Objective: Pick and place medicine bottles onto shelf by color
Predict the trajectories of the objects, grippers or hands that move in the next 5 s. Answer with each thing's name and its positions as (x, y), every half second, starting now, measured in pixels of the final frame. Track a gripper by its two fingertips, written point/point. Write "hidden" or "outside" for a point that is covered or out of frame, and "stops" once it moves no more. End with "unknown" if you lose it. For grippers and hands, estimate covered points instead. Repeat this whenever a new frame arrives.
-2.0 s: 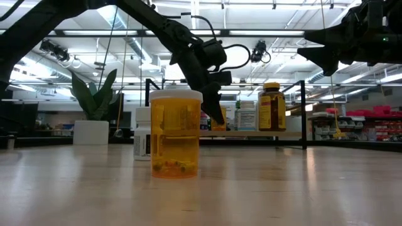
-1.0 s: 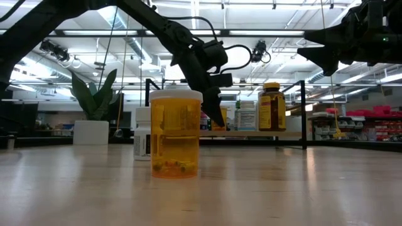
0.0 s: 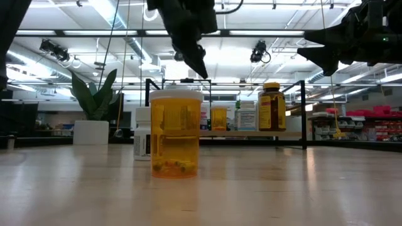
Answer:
robot's left gripper: (206, 79)/(202, 70) (172, 84)/(158, 70) (134, 95)/(119, 89) (109, 96)/(95, 89) (114, 92)/(89, 77) (128, 86)/(103, 68) (132, 86)/(103, 71) (138, 84)/(108, 71) (156, 96)/(120, 87) (178, 110)/(140, 101) (190, 125)/(148, 121)

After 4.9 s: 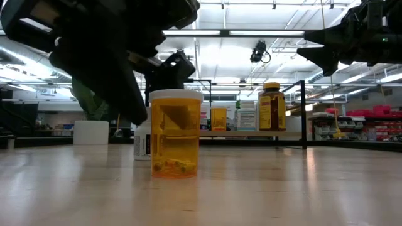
robot's left gripper: (185, 129)/(144, 124) (202, 128)/(162, 128) (213, 133)/(173, 137) (213, 133)/(178, 136) (208, 134)/(184, 137) (209, 134)/(183, 138) (199, 143)/(166, 147) (194, 142)/(161, 142) (165, 136)/(127, 131) (144, 123)/(109, 112) (124, 107)/(98, 107)

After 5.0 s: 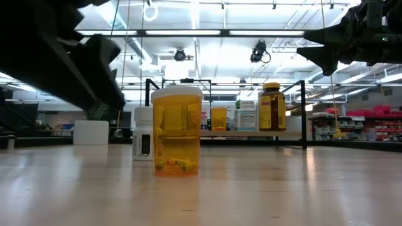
large orange pill bottle: (177, 132) (177, 132) (177, 132) (177, 132) (177, 132) (176, 132) (175, 132) (179, 131) (201, 127) (219, 128) (233, 117)
small white bottle with dark label: (146, 134) (146, 134) (146, 134) hidden hidden hidden (146, 134) (146, 134) (146, 134) (157, 134) (178, 134)
white bottle cap: (177, 93) (177, 93) (177, 93) (177, 93) (177, 93) (175, 93) (173, 93) (175, 93) (196, 93) hidden hidden
robot's left gripper: (124, 107)/(98, 107) (119, 110)/(113, 101) (137, 125)/(137, 126) (137, 138)/(148, 141) (156, 150)/(186, 158) (168, 142)/(196, 148) (175, 138)/(196, 142) (176, 138)/(196, 141) (198, 132)/(219, 135) (216, 134)/(235, 137) (229, 125)/(247, 126)

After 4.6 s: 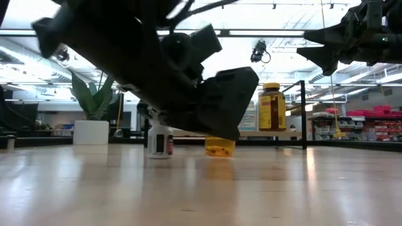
large orange pill bottle: (222, 128) (236, 114) (249, 100) (242, 98) (236, 95) (238, 98) (244, 102) (238, 108) (227, 113) (224, 114) (223, 114)
small white bottle with dark label: (160, 134) (182, 134) (205, 134) stops
robot's left gripper: (217, 134)/(236, 137) (232, 124)/(250, 125) (242, 104)/(260, 104) (232, 100)/(248, 100) (227, 98)/(242, 98) (231, 99)/(247, 97) (244, 102)/(260, 102) (231, 114)/(246, 114) (220, 118)/(235, 119) (216, 115)/(230, 117) (215, 115)/(229, 118)

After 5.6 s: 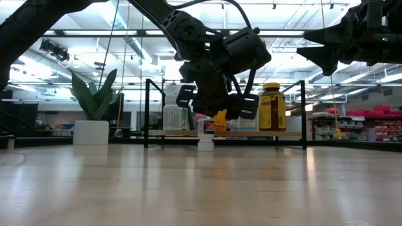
robot's left gripper: (214, 115)/(228, 118) (214, 117)/(227, 120) (213, 119)/(227, 121) (216, 120)/(229, 122) (217, 121)/(231, 123) (217, 122)/(231, 124) (215, 125)/(232, 128) (217, 121)/(236, 125) (213, 103)/(231, 107) (219, 83)/(226, 91) (213, 83)/(215, 85)

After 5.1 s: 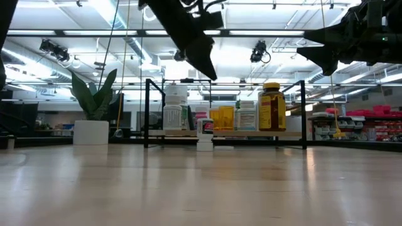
robot's left gripper: (214, 78)/(216, 80) (205, 74)/(206, 74) (210, 71)/(212, 72) (214, 90)/(216, 93) (215, 104)/(213, 110) (217, 106)/(215, 113) (217, 108)/(215, 115) (212, 99)/(210, 107) (223, 43)/(226, 47) (214, 22)/(217, 23) (193, 48)/(194, 49)
robot's right gripper: (303, 37)/(296, 51) (300, 36)/(295, 52) (298, 55)/(294, 68) (296, 51)/(292, 61) (292, 52)/(290, 60) (292, 51)/(290, 60) (292, 51)/(290, 60) (293, 50)/(290, 59) (293, 34)/(291, 45) (296, 16)/(292, 34) (279, 27)/(278, 42)

